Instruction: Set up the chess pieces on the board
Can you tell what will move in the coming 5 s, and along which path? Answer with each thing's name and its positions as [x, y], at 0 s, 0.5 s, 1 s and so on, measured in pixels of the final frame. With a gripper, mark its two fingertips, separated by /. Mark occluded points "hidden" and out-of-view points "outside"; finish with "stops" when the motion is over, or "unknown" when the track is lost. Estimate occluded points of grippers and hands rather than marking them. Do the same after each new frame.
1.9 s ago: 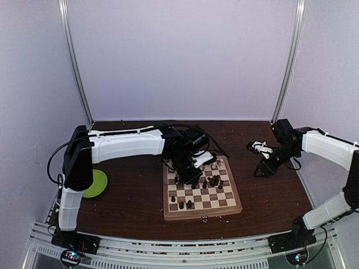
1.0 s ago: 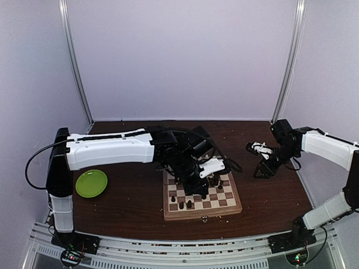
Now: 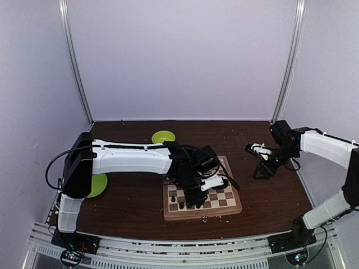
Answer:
dark chess bishop: hidden [220, 185] [220, 185] [220, 185] [220, 185] [220, 185] [220, 185] [221, 186] [221, 187] [220, 194] [218, 198]
robot's left gripper: [200, 200]/[201, 204] [199, 197]/[201, 205] [182, 159]/[188, 166] [181, 165]/[186, 171] [199, 175]/[202, 180] [204, 173]/[208, 180] [146, 117]/[155, 122] [140, 125]/[149, 130] [143, 127]/[151, 131] stops
robot's right gripper: [254, 177]/[259, 170] [253, 178]/[259, 171] [253, 179]/[259, 171] [253, 180]/[258, 172] [254, 180]/[259, 172] [251, 175]/[256, 167] [226, 166]/[229, 157] [220, 183]/[222, 173] [223, 184]/[223, 182] [221, 194]/[221, 192] [219, 199]/[219, 197]

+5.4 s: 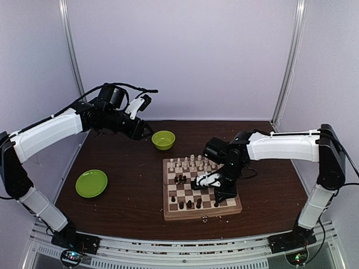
dark chess knight: hidden hidden hidden hidden [216, 181] [218, 182] [220, 183] [220, 182] [217, 178] [210, 167] [208, 160]
robot's left gripper: [145, 129]/[152, 133] [145, 129]/[153, 133] [145, 129]/[153, 134] [146, 129]/[153, 133] [146, 129]/[154, 133] [147, 130]/[154, 134] [148, 131]/[155, 135] [148, 132]/[156, 136] [163, 138]/[169, 141] [184, 172]/[189, 180] [199, 158]/[206, 167]
robot's right gripper: [218, 201]/[217, 199] [217, 200]/[217, 198] [216, 200]/[216, 193] [218, 171]/[221, 165] [217, 180]/[219, 174] [217, 181]/[218, 179] [223, 182]/[224, 182] [223, 181]/[224, 180] [222, 176]/[222, 175] [213, 165]/[213, 164] [210, 156]/[210, 155]

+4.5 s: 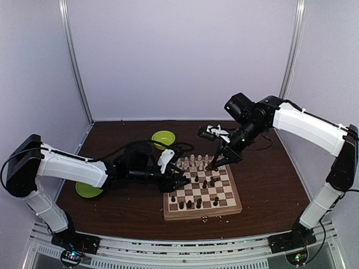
dark chess knight: [210, 167] [208, 160] [205, 157] [205, 154] [206, 151] [206, 152] [207, 152] [220, 153] [231, 171] [229, 195] [225, 201]
robot's left gripper: [184, 173]/[189, 181] [198, 159]/[205, 168] [210, 156]/[215, 164] [213, 160]/[215, 163] [212, 159]/[217, 166] [213, 156]/[217, 162] [214, 156]/[216, 158] [208, 162]/[209, 164] [179, 136]/[181, 138] [163, 131]/[164, 132] [161, 133]/[163, 134]
robot's right gripper: [213, 165]/[214, 165] [210, 156]/[210, 156] [209, 156]/[209, 155] [208, 152]/[209, 152] [210, 148]/[210, 148] [210, 151]/[211, 150] [210, 151]/[211, 150] [215, 142]/[215, 141] [237, 176]/[237, 175] [230, 195]/[230, 194] [227, 202]/[227, 201]

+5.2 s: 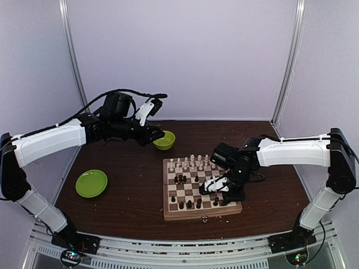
robot's left gripper: [161, 133]/[163, 134] [162, 134]/[164, 135] [176, 149]/[177, 150] [187, 174]/[187, 175] [188, 176]/[188, 177] [189, 179]/[189, 179] [189, 179]/[189, 180] [189, 180]/[190, 180] [190, 181]/[190, 181] [190, 183]/[190, 183] [190, 185]/[190, 186]
robot's right gripper: [226, 202]/[226, 201] [226, 202]/[225, 198] [227, 179]/[227, 170] [214, 163]/[214, 154] [202, 167]/[201, 156] [190, 172]/[188, 162] [191, 171]/[190, 167] [199, 178]/[198, 173] [196, 175]/[192, 162] [193, 181]/[188, 170] [193, 179]/[190, 174]

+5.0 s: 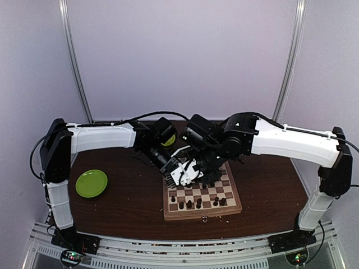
dark chess rook: hidden hidden hidden [214, 162] [215, 167] [216, 170] hidden hidden hidden hidden hidden
robot's left gripper: [190, 185]/[190, 186] [190, 186]/[190, 186] [186, 177]/[187, 179] [179, 148]/[182, 155] [207, 157]/[207, 171] [214, 165]/[212, 178] [218, 167]/[216, 178] [221, 169]/[220, 176] [221, 172]/[220, 175] [192, 178]/[192, 181] [171, 200]/[171, 203]
robot's right gripper: [193, 179]/[190, 173] [193, 180]/[190, 174] [202, 183]/[200, 179] [216, 166]/[216, 163] [217, 174]/[216, 171] [219, 177]/[218, 174] [219, 177]/[218, 175] [219, 178]/[218, 176] [220, 179]/[218, 176] [227, 177]/[224, 167] [228, 171]/[227, 162]

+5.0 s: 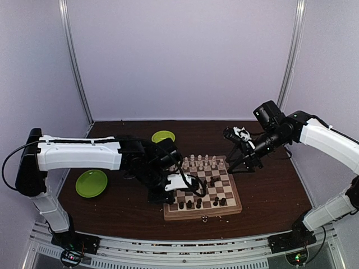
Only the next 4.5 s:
robot's left gripper: [172, 199]/[172, 202] [173, 205]/[173, 208] [173, 203]/[173, 206] [175, 203]/[175, 207] [174, 198]/[174, 204] [160, 122]/[164, 129] [153, 126]/[163, 137] [147, 112]/[159, 124] [150, 116]/[161, 128] [151, 118]/[162, 130]
robot's right gripper: [228, 171]/[227, 162] [229, 172]/[227, 162] [228, 172]/[227, 163] [228, 173]/[227, 164] [228, 174]/[227, 164] [227, 165]/[227, 155] [215, 175]/[217, 165] [205, 179]/[207, 170] [204, 185]/[206, 179] [205, 186]/[206, 182]

